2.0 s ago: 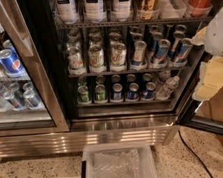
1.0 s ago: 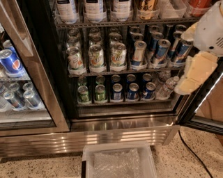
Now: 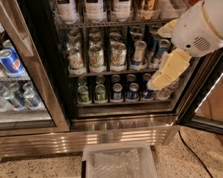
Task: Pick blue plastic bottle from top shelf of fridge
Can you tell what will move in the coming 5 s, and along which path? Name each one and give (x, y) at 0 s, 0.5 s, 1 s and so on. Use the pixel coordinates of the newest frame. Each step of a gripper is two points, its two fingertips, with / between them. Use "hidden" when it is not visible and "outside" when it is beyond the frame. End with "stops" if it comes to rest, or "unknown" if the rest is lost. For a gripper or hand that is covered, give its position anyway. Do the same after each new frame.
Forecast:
robot gripper: (147, 86)/(158, 32) (124, 91)/(143, 37) (101, 95)/(128, 42) (81, 96)/(118, 44) (71, 90)/(117, 40) (72, 86)/(117, 39) (73, 82)/(116, 38) (68, 75)/(106, 30) (63, 67)/(97, 23) (52, 62)/(82, 15) (27, 61)/(60, 6)

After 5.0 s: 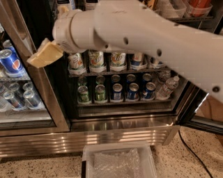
robot gripper: (27, 61)/(60, 6) (34, 73)/(71, 17) (35, 78)/(76, 24) (38, 80)/(81, 28) (46, 86)/(95, 41) (43, 83)/(95, 40) (41, 83)/(94, 41) (43, 65)/(98, 27) (45, 51)/(99, 17) (48, 37)/(99, 9) (50, 24)/(99, 0)

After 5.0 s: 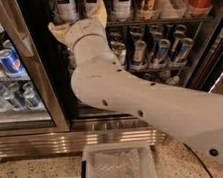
robot gripper: (50, 24)/(99, 0) (46, 27)/(105, 0) (47, 23)/(103, 0) (54, 17)/(99, 0) (59, 12)/(99, 0) (64, 9)/(102, 0) (68, 8)/(106, 0) (72, 4)/(105, 0) (73, 2)/(106, 0) (76, 0)/(108, 0) (76, 0)/(109, 0)

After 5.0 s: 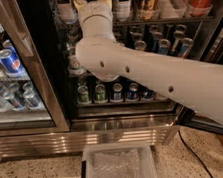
robot gripper: (76, 0)/(109, 0) (78, 0)/(108, 0) (80, 0)/(108, 0) (82, 0)/(104, 0) (81, 0)/(103, 0) (78, 0)/(101, 0) (75, 0)/(98, 0) (70, 0)/(94, 0) (70, 0)/(94, 0) (68, 0)/(94, 0) (66, 0)/(93, 0)

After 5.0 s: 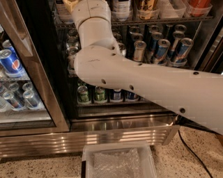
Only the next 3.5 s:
tea bottle with blue-white label: hidden hidden (79, 0) (79, 1) (80, 3) (80, 5) (78, 8) (77, 15)
robot gripper: (66, 0)/(93, 0) (65, 0)/(92, 0) (64, 0)/(92, 0) (63, 0)/(93, 0) (64, 2)/(94, 0) (65, 5)/(95, 0) (63, 9)/(92, 0) (62, 18)/(91, 10)

